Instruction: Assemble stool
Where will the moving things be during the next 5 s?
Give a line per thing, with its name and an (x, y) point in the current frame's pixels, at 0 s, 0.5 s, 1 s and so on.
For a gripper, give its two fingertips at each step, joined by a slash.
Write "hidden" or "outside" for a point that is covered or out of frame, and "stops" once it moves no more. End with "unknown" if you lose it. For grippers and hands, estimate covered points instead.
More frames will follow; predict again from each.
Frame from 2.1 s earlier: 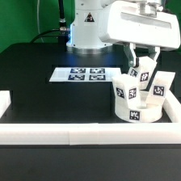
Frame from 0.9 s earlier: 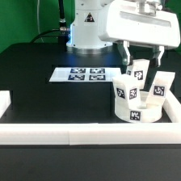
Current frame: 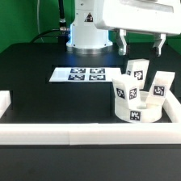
white tagged stool leg: (137, 75) (137, 75) (137, 75) (137, 75) (137, 75) (137, 75) (137, 75) (137, 76) (135, 76) (132, 77) (131, 78)
round white stool seat: (139, 109) (139, 109) (139, 109) (139, 109) (139, 109) (139, 109) (139, 109) (139, 109) (134, 109) (127, 108) (118, 107)
white tagged stool leg: (127, 92) (127, 92) (127, 92) (127, 92) (127, 92) (127, 92) (127, 92) (127, 92) (121, 91) (109, 89) (100, 85)
white tagged stool leg: (160, 89) (160, 89) (160, 89) (160, 89) (160, 89) (160, 89) (160, 89) (161, 89) (155, 89) (145, 90) (130, 91)
gripper: (128, 54)/(153, 56) (128, 57)/(155, 56) (130, 60)/(156, 58) (140, 62)/(154, 59) (144, 64)/(146, 60) (147, 66)/(137, 61) (143, 69)/(127, 62) (138, 67)/(131, 64) (133, 67)/(132, 64) (127, 66)/(133, 65) (125, 66)/(136, 66)

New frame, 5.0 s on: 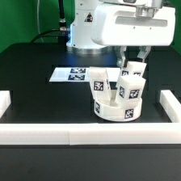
white tagged stool leg: (131, 78) (127, 77) (126, 77) (125, 77) (125, 77) (126, 78) (127, 78) (128, 78) (129, 78) (131, 78) (131, 78)
round white stool seat: (118, 107) (113, 106) (113, 106) (114, 105) (115, 105) (116, 105) (117, 106) (118, 106) (119, 106) stops
white tagged stool leg: (100, 85) (95, 81) (96, 81) (96, 81) (98, 81) (100, 81) (101, 80) (101, 81) (102, 81) stops
white tagged stool leg: (130, 91) (119, 91) (119, 91) (119, 91) (120, 91) (120, 91) (120, 91) (120, 91) (122, 91) (123, 91) (123, 91)
gripper: (125, 66)/(136, 66) (120, 67)/(135, 66) (120, 66)/(136, 67) (121, 66)/(134, 68) (123, 66)/(133, 69) (128, 66)/(130, 70) (131, 66)/(130, 70) (134, 67)/(126, 70) (136, 67)/(125, 70) (143, 54)/(126, 59) (141, 49)/(133, 52)

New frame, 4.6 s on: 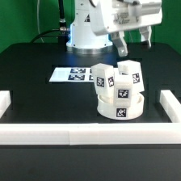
white tagged stool leg: (131, 78) (131, 78) (131, 78) (131, 78) (131, 78) (131, 78) (131, 78) (131, 78) (130, 78) (133, 78) (135, 78)
gripper: (144, 50)/(128, 55) (140, 50)/(138, 53) (137, 50)/(151, 51) (131, 52)/(157, 52) (128, 55)/(160, 53) (124, 59)/(153, 55) (122, 62)/(149, 57) (119, 72)/(144, 68) (123, 72)/(140, 69) (126, 71)/(141, 71) (129, 70)/(143, 72)

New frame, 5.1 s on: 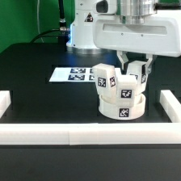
white tagged stool leg: (136, 78) (139, 78) (139, 79) (140, 79) (143, 79) (144, 80) stops
round white stool seat: (122, 105) (123, 105) (124, 105) (126, 105) (128, 104) stops
white tagged stool leg: (105, 81) (106, 80) (107, 80) (109, 80) (111, 80) stops
white tagged stool leg: (126, 91) (128, 90) (129, 90) (131, 90) (134, 90) (136, 90) stops
gripper: (130, 70)/(144, 73) (133, 70)/(143, 73) (136, 70)/(139, 73) (140, 70)/(137, 73) (144, 70)/(134, 73) (145, 69)/(135, 73) (151, 52)/(137, 58) (146, 54)/(152, 59) (142, 56)/(158, 58) (138, 59)/(167, 60) (134, 63)/(165, 61)

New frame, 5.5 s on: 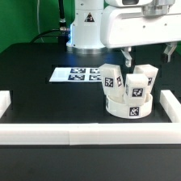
white tagged stool leg: (144, 80) (144, 80) (144, 80) (144, 81) (144, 81) (146, 81) (148, 81) (150, 81) (152, 81) stops
round white stool seat: (129, 104) (129, 104) (130, 104) (131, 105) (133, 105) (136, 105) (138, 104) (140, 104) (140, 102) stops
white tagged stool leg: (112, 81) (112, 81) (112, 81) (113, 80) (117, 80) (119, 80) (122, 79) (124, 78) (127, 76) stops
white tagged stool leg: (136, 90) (136, 90) (137, 90) (137, 90) (139, 90) (141, 90) (143, 90) (143, 89) (138, 87) stops
gripper: (134, 66)/(162, 62) (131, 71)/(154, 66) (135, 71)/(148, 68) (136, 70)/(151, 70) (140, 70)/(155, 72) (142, 69)/(155, 72) (151, 69)/(155, 73) (155, 69)/(155, 73) (160, 69)/(153, 72) (160, 65)/(152, 70) (164, 55)/(159, 60)

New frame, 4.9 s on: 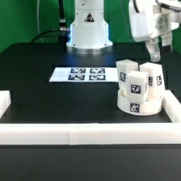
white tagged stool leg: (128, 76) (128, 76) (128, 76) (128, 76) (128, 76) (128, 76) (128, 76) (129, 76) (129, 76) (131, 75) (132, 74)
white tagged stool leg: (137, 87) (137, 87) (137, 87) (137, 87) (137, 87) (137, 87) (137, 87) (136, 88) (134, 87) (132, 86) (129, 85)
gripper: (165, 55)/(158, 60) (157, 57)/(171, 61) (151, 58)/(176, 60) (144, 60)/(177, 58) (144, 61)/(173, 58) (149, 63)/(170, 58) (150, 70)/(165, 65) (146, 74)/(161, 69) (149, 73)/(158, 70) (150, 71)/(165, 71) (149, 70)/(165, 72)

